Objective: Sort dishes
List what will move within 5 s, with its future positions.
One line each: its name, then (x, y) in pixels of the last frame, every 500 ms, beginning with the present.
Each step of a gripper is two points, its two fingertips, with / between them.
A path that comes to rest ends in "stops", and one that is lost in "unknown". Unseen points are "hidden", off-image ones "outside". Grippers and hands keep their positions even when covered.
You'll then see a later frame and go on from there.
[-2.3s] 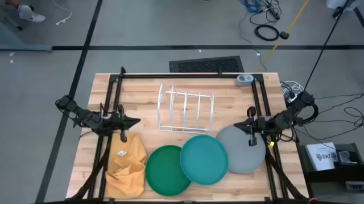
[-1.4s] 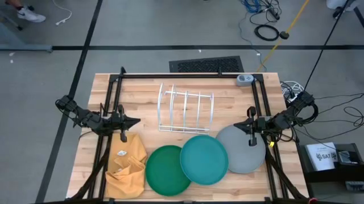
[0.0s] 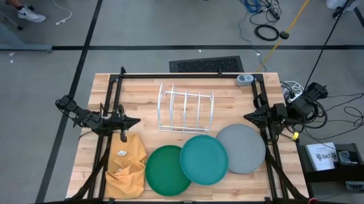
teal plate: (204, 160) (204, 160) (204, 160) (204, 160) (204, 160) (204, 160) (204, 160) (204, 160) (204, 162) (199, 160) (189, 140)
green plate: (169, 171) (169, 171) (169, 171) (169, 171) (169, 171) (169, 171) (169, 171) (169, 171) (168, 170) (163, 169) (161, 169)
robot's left gripper: (140, 120)/(140, 120) (138, 118)/(138, 118) (136, 114)/(136, 114) (136, 115)/(136, 115) (141, 123)/(140, 128) (143, 128)/(140, 137) (149, 133)/(146, 142) (153, 133)/(150, 143) (154, 131)/(152, 141) stops
robot's right gripper: (244, 119)/(243, 119) (219, 132)/(219, 131) (207, 142)/(207, 142) (204, 140)/(204, 140) (212, 143)/(214, 136) (213, 145)/(215, 136) (213, 144)/(216, 136) (212, 143)/(213, 139) (211, 140)/(211, 140) (203, 137)/(203, 137) (196, 122)/(196, 122)

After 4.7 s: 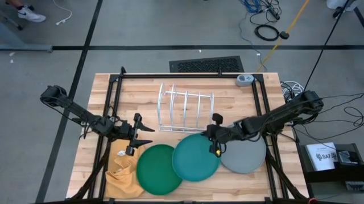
teal plate: (196, 158) (185, 127) (177, 97) (176, 94) (169, 92) (167, 97) (166, 98) (167, 96) (167, 102) (167, 105) (168, 99)
robot's right gripper: (201, 133)/(201, 133) (193, 108)/(193, 108) (184, 82)/(185, 82) (183, 73)/(183, 73) (173, 68)/(173, 68) (166, 74)/(166, 74) (164, 75)/(164, 75) (165, 80)/(162, 73) (163, 92)/(158, 83) (166, 98)/(161, 88) (167, 96)/(164, 87)

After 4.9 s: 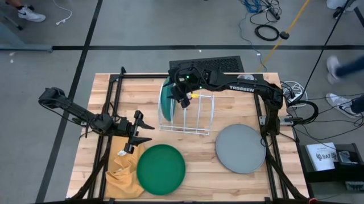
robot's left gripper: (154, 129)/(151, 139) (154, 128)/(152, 137) (155, 127)/(153, 137) (154, 127)/(152, 137) (154, 127)/(152, 137) (154, 129)/(152, 138) (152, 136)/(149, 145) stops
robot's right gripper: (167, 96)/(163, 87) (169, 102)/(165, 92) (178, 121)/(175, 109) (176, 144)/(174, 132) (174, 155)/(176, 144) (174, 153)/(178, 145) (174, 149)/(179, 141) (175, 151)/(180, 143) (176, 155)/(181, 146) (177, 153)/(179, 150) (176, 152)/(176, 152)

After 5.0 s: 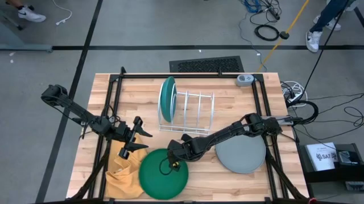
green plate: (163, 173) (166, 167) (169, 151) (174, 134) (179, 116) (181, 103) (178, 97) (177, 93) (177, 94) stops
robot's left gripper: (151, 137)/(148, 146) (151, 137)/(148, 146) (152, 137)/(148, 146) (152, 134)/(149, 143) (149, 131)/(145, 141) (145, 127)/(142, 137) (147, 126)/(144, 136) stops
robot's right gripper: (176, 152)/(176, 152) (173, 144)/(173, 144) (173, 130)/(173, 130) (177, 99)/(177, 99) (178, 92)/(178, 92) (185, 75)/(185, 75) (184, 70)/(184, 70) (174, 68)/(174, 68) (174, 71)/(173, 70) (176, 74)/(175, 72) (178, 80)/(174, 73)

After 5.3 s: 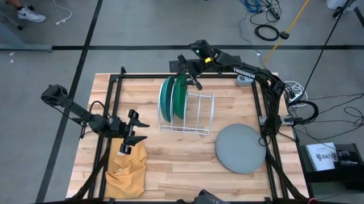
green plate: (180, 96) (179, 105) (179, 103) (179, 103) (179, 103) (179, 103) (178, 103) stops
gray plate: (241, 148) (241, 148) (241, 148) (241, 148) (241, 148) (241, 148) (236, 146) (231, 143) (228, 144) (226, 147) (225, 148)
robot's right gripper: (177, 87)/(173, 79) (175, 94)/(170, 84) (180, 85)/(176, 75) (207, 109)/(206, 99) (218, 140)/(220, 132) (220, 157)/(224, 150) (216, 161)/(220, 156) (217, 160)/(217, 160) (217, 161)/(217, 160) (212, 166)/(212, 166) (222, 169)/(222, 165)

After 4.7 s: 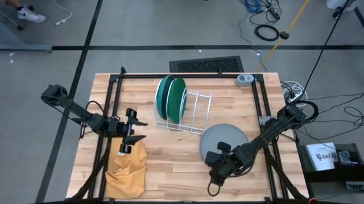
gray plate: (225, 148) (225, 149) (225, 149) (225, 150) (226, 155) (218, 158) (204, 148) (198, 132) (193, 118) (183, 108) (177, 101)
robot's right gripper: (212, 165)/(212, 165) (232, 172)/(232, 164) (237, 176)/(236, 168) (233, 175)/(233, 172) (232, 179)/(232, 179) (223, 183)/(223, 183) (209, 175)/(209, 175) (196, 161)/(196, 161) (183, 146)/(183, 146) (173, 135)/(173, 135) (168, 122)/(168, 122)

